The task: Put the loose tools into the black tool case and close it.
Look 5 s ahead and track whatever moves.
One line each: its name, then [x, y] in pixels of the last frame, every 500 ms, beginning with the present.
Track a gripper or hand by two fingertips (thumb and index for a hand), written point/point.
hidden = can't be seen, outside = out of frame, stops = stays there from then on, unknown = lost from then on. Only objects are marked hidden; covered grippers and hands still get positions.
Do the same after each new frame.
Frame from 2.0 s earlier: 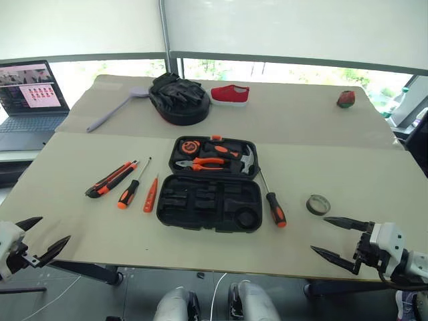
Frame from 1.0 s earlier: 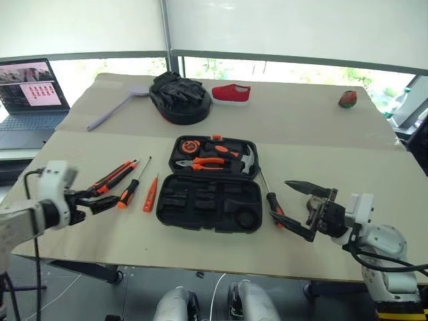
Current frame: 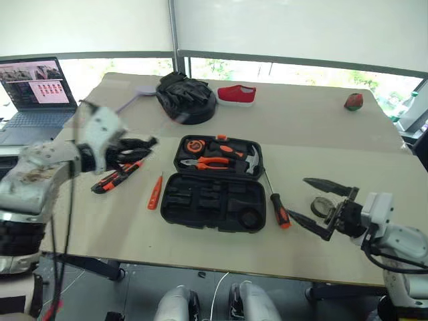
small black and orange screwdriver: [142, 146] [193, 177] [203, 182] [204, 182] [206, 184] [205, 184] [205, 184] [207, 185] [202, 185] stops
large black and orange screwdriver: [278, 204] [278, 203] [279, 203] [279, 204] [281, 205] [279, 205] [279, 204] [281, 205] [304, 171] [224, 193] [226, 192]
left gripper: [148, 142]/[151, 151] [187, 174]/[187, 181] [196, 178]/[195, 185] [203, 179]/[203, 184] [212, 180]/[212, 185] [184, 173]/[190, 194] [156, 192]/[160, 224] [171, 187]/[175, 223] [181, 179]/[187, 213] [151, 191]/[162, 221] [153, 187]/[166, 218]
right gripper: [303, 179]/[284, 209] [300, 174]/[282, 204] [297, 174]/[278, 203] [294, 178]/[275, 205] [295, 182]/[275, 210] [329, 207]/[304, 227] [327, 219]/[305, 231] [284, 204]/[278, 211] [306, 175]/[300, 181] [229, 189]/[231, 199] [229, 187]/[231, 197]

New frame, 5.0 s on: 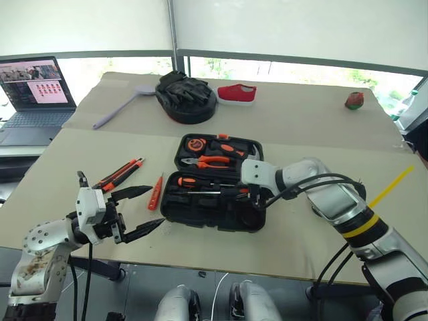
small black and orange screwdriver: [203, 183] [202, 183] [201, 183] [198, 185] [195, 186] [192, 187] [194, 187] [193, 187] [195, 186] [199, 184] [201, 184]
large black and orange screwdriver: [226, 192] [225, 192] [225, 192] [221, 193] [217, 194] [215, 195] [216, 195] [217, 196] [221, 195] [225, 194] [227, 195]
orange voltage tester pen: [156, 193] [154, 193] [153, 194] [150, 196] [148, 197] [144, 199] [146, 198] [146, 199] [147, 198] [151, 194] [153, 194]
orange and black utility knife: [117, 177] [115, 177] [114, 178] [110, 180] [108, 182] [105, 183] [107, 183] [106, 183] [108, 181] [112, 178] [114, 177]
roll of black tape: [323, 207] [322, 206] hidden hidden [313, 204] [308, 203] [310, 205] [310, 205] hidden hidden hidden
black tool case: [215, 184] [213, 184] [212, 184] [209, 185] [205, 185] [202, 186] [204, 186] [204, 187] [207, 186] [210, 185] [213, 185]
left gripper: [153, 187]/[166, 218] [156, 183]/[170, 213] [155, 185]/[170, 214] [151, 193]/[166, 220] [146, 193]/[162, 217] [144, 191]/[160, 215] [143, 192]/[160, 215] [143, 191]/[160, 214] [114, 203]/[135, 220] [41, 232]/[70, 236] [107, 185]/[130, 193]
right gripper: [229, 187]/[231, 197] [229, 186]/[229, 198] [218, 180]/[218, 192] [207, 187]/[213, 193] [203, 188]/[206, 193] [199, 189]/[202, 193] [201, 189]/[204, 194] [205, 188]/[207, 194] [229, 187]/[229, 198] [274, 191]/[267, 211] [270, 173]/[259, 205]

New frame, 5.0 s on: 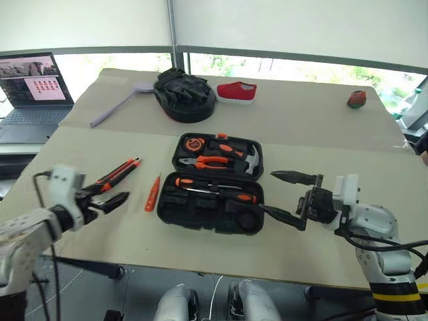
orange voltage tester pen: [153, 194] [155, 192] [148, 190] [151, 184] [189, 187] [194, 195] [194, 194] [197, 194] [197, 194] [195, 194] [199, 195]
left gripper: [107, 185]/[130, 193] [142, 192]/[163, 198] [145, 191]/[152, 195] [145, 187]/[150, 192] [175, 183]/[177, 194] [182, 188]/[185, 197] [185, 182]/[186, 191] [199, 177]/[200, 189] [197, 187]/[198, 191] [171, 162]/[173, 165] [48, 213]/[79, 214]
right gripper: [270, 173]/[259, 205] [265, 171]/[253, 203] [252, 171]/[244, 209] [248, 170]/[241, 210] [255, 178]/[249, 215] [255, 182]/[248, 216] [250, 184]/[243, 218] [248, 187]/[241, 221] [249, 190]/[243, 223] [259, 178]/[249, 210] [262, 170]/[249, 201]

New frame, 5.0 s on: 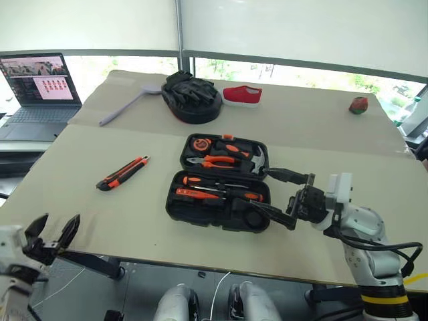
orange and black utility knife: [122, 174] [121, 175] [117, 176] [141, 185] [180, 200] [205, 210] [207, 212] [208, 214] stops
left gripper: [48, 213]/[79, 214] [76, 201]/[100, 203] [111, 172]/[128, 180] [141, 177]/[147, 184] [172, 193]/[172, 201] [192, 203]/[189, 212] [203, 190]/[201, 198] [212, 183]/[211, 190] [206, 207]/[205, 211] [204, 209]/[203, 213] [185, 189]/[188, 203]
right gripper: [262, 170]/[249, 201] [262, 167]/[249, 197] [263, 166]/[248, 194] [267, 170]/[252, 199] [273, 178]/[259, 208] [276, 185]/[263, 214] [275, 185]/[263, 215] [274, 182]/[261, 210] [272, 182]/[259, 210] [272, 182]/[257, 209] [332, 198]/[308, 218]

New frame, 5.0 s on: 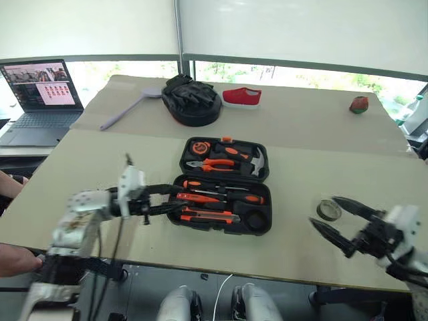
small black and orange screwdriver: [209, 186] [206, 185] [211, 185] [210, 185] [209, 185] [211, 186] [211, 188] [210, 193] [209, 198] stops
large black and orange screwdriver: [235, 196] [231, 195] [236, 196] [235, 195] [235, 195] [237, 196] [237, 199] [237, 204] [236, 210] stops
orange voltage tester pen: [199, 199] [196, 198] [201, 198] [200, 198] [199, 198] [202, 199] [200, 201] [199, 207] [199, 213] stops
orange and black utility knife: [208, 216] [205, 215] [209, 216] [208, 215] [207, 215] [209, 216] [209, 219] [208, 225] [207, 232] stops
roll of black tape: [329, 210] [325, 207] [332, 210] [322, 207] [273, 193] [260, 219] [259, 225] [259, 231] [259, 236] stops
black tool case: [221, 187] [217, 186] [222, 187] [221, 187] [221, 187] [223, 187] [223, 189] [223, 194] [222, 199] stops
left gripper: [185, 189]/[188, 203] [157, 193]/[160, 225] [200, 193]/[202, 228] [204, 191]/[207, 227] [201, 193]/[205, 229] [193, 196]/[198, 231] [189, 189]/[195, 218] [182, 190]/[187, 208] [175, 190]/[178, 198] [165, 184]/[169, 188] [173, 178]/[176, 183]
right gripper: [332, 198]/[308, 218] [367, 235]/[340, 251] [338, 200]/[325, 222] [319, 207]/[311, 218] [270, 196]/[263, 204] [257, 219]/[253, 230] [255, 215]/[256, 240] [261, 208]/[261, 225] [267, 201]/[267, 210] [276, 192]/[272, 197] [271, 186]/[268, 191]
human hand on the left: outside outside outside outside [13, 125]/[23, 125] [16, 116]/[27, 116] outside outside outside outside outside

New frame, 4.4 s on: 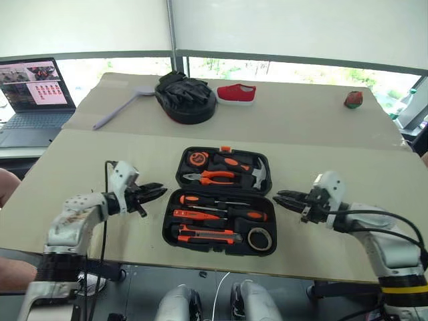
large black and orange screwdriver: [235, 213] [235, 212] [235, 212] [235, 206] [232, 204] hidden hidden hidden hidden hidden hidden
roll of black tape: [259, 239] [259, 238] [259, 237] [258, 230] [259, 226] hidden hidden hidden hidden hidden hidden
black tool case: [221, 203] [221, 201] [221, 200] [221, 191] [221, 198] [225, 212] [225, 206] [219, 193] [223, 189] [219, 190] [222, 192]
left gripper: [163, 185]/[168, 189] [172, 179]/[175, 184] [180, 174]/[182, 178] [184, 165]/[185, 169] [167, 177]/[170, 180] [133, 192]/[143, 204] [148, 188]/[155, 197] [165, 186]/[167, 192] [183, 148]/[184, 151] [227, 180]/[228, 183] [231, 183]/[231, 186]
right gripper: [277, 193]/[272, 198] [272, 187]/[269, 192] [267, 182]/[266, 186] [263, 171]/[263, 175] [272, 175]/[268, 180] [296, 195]/[289, 205] [281, 208]/[278, 214] [256, 200]/[254, 203] [263, 202]/[263, 204] [265, 211]/[264, 213] [249, 213]/[249, 215]

